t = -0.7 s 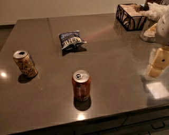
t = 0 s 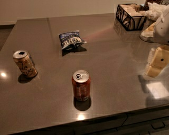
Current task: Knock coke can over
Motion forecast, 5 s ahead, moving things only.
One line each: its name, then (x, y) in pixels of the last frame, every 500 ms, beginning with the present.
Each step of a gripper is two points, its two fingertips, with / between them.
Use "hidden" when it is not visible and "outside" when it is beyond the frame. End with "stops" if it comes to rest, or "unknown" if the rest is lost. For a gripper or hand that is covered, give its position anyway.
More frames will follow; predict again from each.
red coke can: (81, 85) (81, 85) (81, 85) (81, 85) (81, 85) (81, 86) (83, 84) (88, 79) (96, 73) (102, 70) (105, 68)
robot gripper: (147, 78)/(141, 34) (130, 85)/(124, 40) (113, 91)/(106, 46) (94, 103)/(87, 56) (86, 105)/(80, 62) (80, 101)/(76, 69) (79, 92)/(78, 71) (84, 86)/(82, 66) (93, 79)/(90, 60) (99, 77)/(96, 59) (102, 75)/(98, 58)

